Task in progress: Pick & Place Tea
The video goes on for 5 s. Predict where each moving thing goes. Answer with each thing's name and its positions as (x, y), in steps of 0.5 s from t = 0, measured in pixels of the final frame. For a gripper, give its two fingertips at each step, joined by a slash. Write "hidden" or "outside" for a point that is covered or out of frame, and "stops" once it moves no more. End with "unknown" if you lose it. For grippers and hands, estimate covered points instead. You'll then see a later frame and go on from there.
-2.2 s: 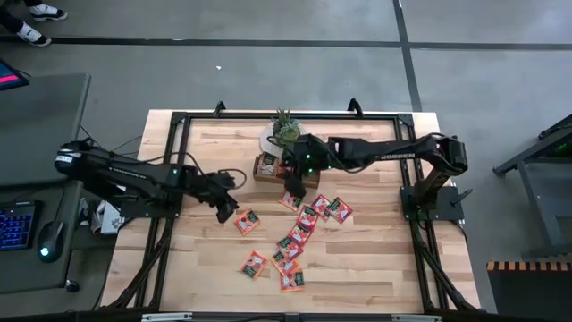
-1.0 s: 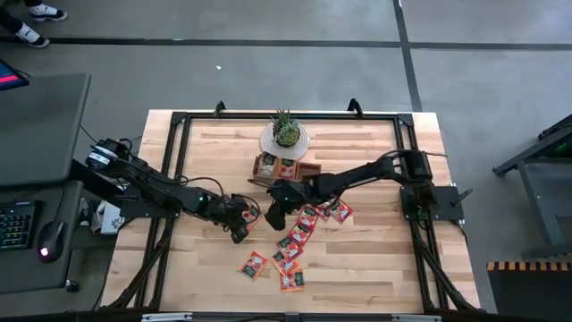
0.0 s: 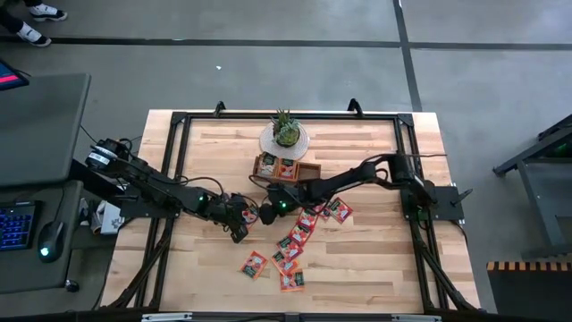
orange tea packet: (248, 217) (249, 218) (249, 219) (250, 220) (250, 220) (251, 221) (253, 222) (258, 219) (270, 195) (287, 164) (291, 147)
robot's left gripper: (242, 221)/(244, 223) (244, 224)/(246, 226) (245, 225)/(247, 227) (247, 225)/(248, 228) (247, 225)/(249, 228) (248, 225)/(249, 228) (247, 225)/(249, 228) (243, 220)/(246, 230) (239, 207)/(243, 217) (238, 200)/(243, 209) (239, 199)/(244, 209)
robot's right gripper: (259, 217)/(266, 214) (256, 217)/(262, 214) (257, 224)/(263, 220) (261, 228)/(267, 225) (261, 230)/(266, 227) (266, 228)/(267, 228) (269, 221)/(269, 221) (269, 219)/(269, 219) (278, 196)/(278, 196) (302, 161)/(302, 161) (308, 144)/(308, 144)

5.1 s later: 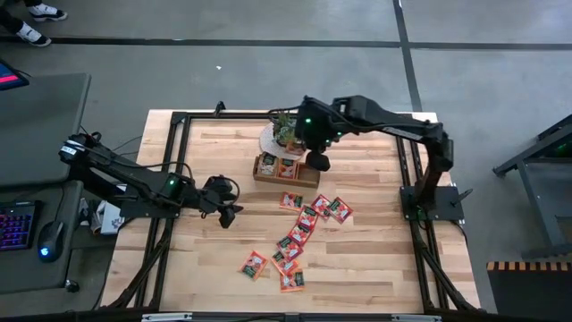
orange tea packet: (291, 143) (285, 166) (285, 166) (285, 166) (285, 168) (286, 171) (287, 171) (290, 172) (290, 173) hidden (290, 173)
robot's left gripper: (239, 199)/(244, 208) (239, 197)/(244, 207) (239, 197)/(244, 206) (239, 197)/(244, 206) (238, 197)/(244, 206) (238, 197)/(244, 206) (238, 197)/(243, 206) (237, 198)/(243, 208) (241, 211)/(245, 219) (244, 238)/(247, 247) (248, 261)/(254, 267)
robot's right gripper: (306, 147)/(306, 147) (294, 156)/(294, 156) (292, 157)/(292, 157) (296, 164)/(296, 164) (298, 170)/(298, 170) (295, 165)/(295, 165) (295, 165)/(295, 165) (294, 170)/(296, 163) (288, 168)/(290, 158) (289, 207)/(288, 196) (291, 247)/(291, 236)

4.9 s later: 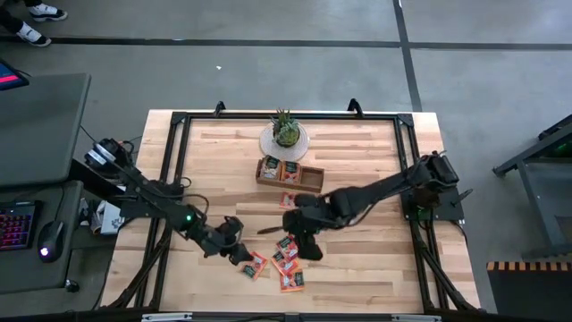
robot's left gripper: (248, 255)/(254, 261) (246, 273)/(254, 280) (250, 275)/(260, 281) (245, 270)/(255, 277) (246, 270)/(255, 279) stops
robot's right gripper: (292, 240)/(292, 229) (283, 261)/(283, 250) (281, 263)/(280, 251) (277, 250)/(278, 242) (269, 253)/(270, 246) (261, 263)/(262, 256) (262, 264)/(263, 257) (265, 263)/(267, 256) (264, 266)/(266, 259) (263, 267)/(264, 262) (264, 261)/(264, 261)

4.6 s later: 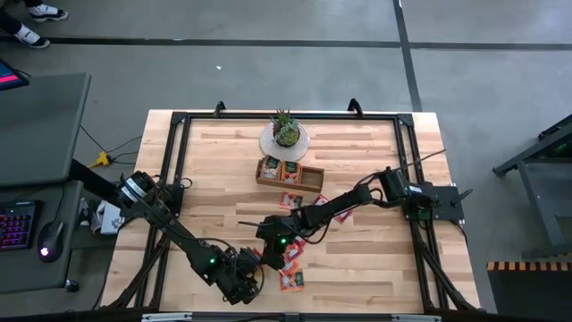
orange tea packet: (254, 261) (254, 260) (262, 248) (291, 206) (313, 174) (318, 156) (314, 145) (309, 147) stops
robot's left gripper: (250, 268)/(256, 279) (250, 268)/(257, 278) (238, 246)/(247, 255) (249, 238)/(258, 246) (279, 199)/(285, 211) (299, 164)/(297, 176) (294, 148)/(290, 162) (295, 142)/(291, 156) (295, 139)/(290, 152) (296, 142)/(293, 153) (294, 143)/(294, 143)
robot's right gripper: (263, 265)/(264, 262) (264, 258)/(264, 258) (269, 248)/(269, 248) (292, 208)/(292, 208) (317, 181)/(317, 181) (322, 167)/(322, 167) (319, 152)/(319, 152) (315, 154)/(315, 154) (312, 157)/(312, 157) stops

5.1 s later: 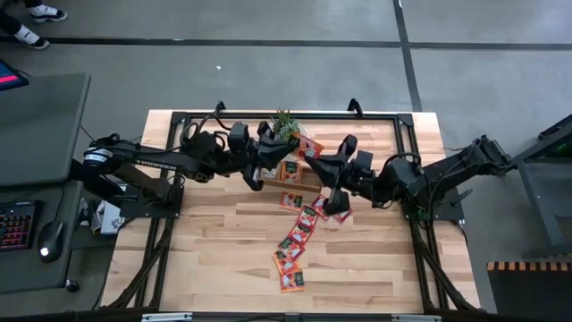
orange tea packet: (306, 147) (306, 152) (289, 150) (289, 165) (291, 173) stops
robot's left gripper: (294, 144)/(294, 144) (296, 149)/(296, 149) (286, 150)/(286, 150) (293, 160)/(293, 160) (299, 169)/(299, 169) (293, 159)/(293, 159) (292, 164)/(292, 164) (295, 166)/(295, 166) (295, 163)/(295, 164) (293, 154)/(294, 160) (293, 158)/(295, 164)
robot's right gripper: (308, 158)/(309, 157) (322, 158)/(326, 145) (357, 153)/(362, 138) (358, 151)/(364, 136) stops

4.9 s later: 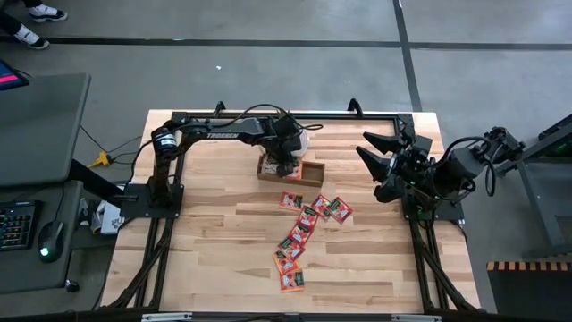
robot's left gripper: (293, 159)/(294, 164) (297, 150)/(298, 156) (292, 171)/(292, 171) (293, 174)/(293, 174) (292, 187)/(292, 187) (295, 188)/(295, 188) (293, 179)/(293, 179) (292, 177)/(292, 177) stops

